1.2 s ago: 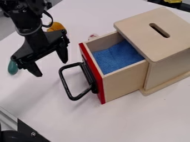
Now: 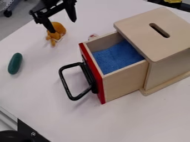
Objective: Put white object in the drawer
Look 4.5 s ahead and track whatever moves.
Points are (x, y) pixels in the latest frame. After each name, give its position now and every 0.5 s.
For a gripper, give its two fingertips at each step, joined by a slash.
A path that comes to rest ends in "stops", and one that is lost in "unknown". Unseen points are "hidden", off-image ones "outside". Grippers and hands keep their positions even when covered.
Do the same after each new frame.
black and white sushi roll: (94, 41) (94, 41) (96, 40) (95, 34) (93, 29) (103, 21) (106, 36) (108, 55) (110, 61) (110, 63)
black robot gripper: (53, 32)/(74, 22) (75, 37)/(93, 28) (89, 44)/(107, 37) (88, 39)/(103, 34) (88, 34)/(99, 31) (96, 27)/(110, 24) (98, 42)/(113, 39) (101, 60)/(116, 57) (103, 66)/(122, 60) (100, 60)/(126, 54)

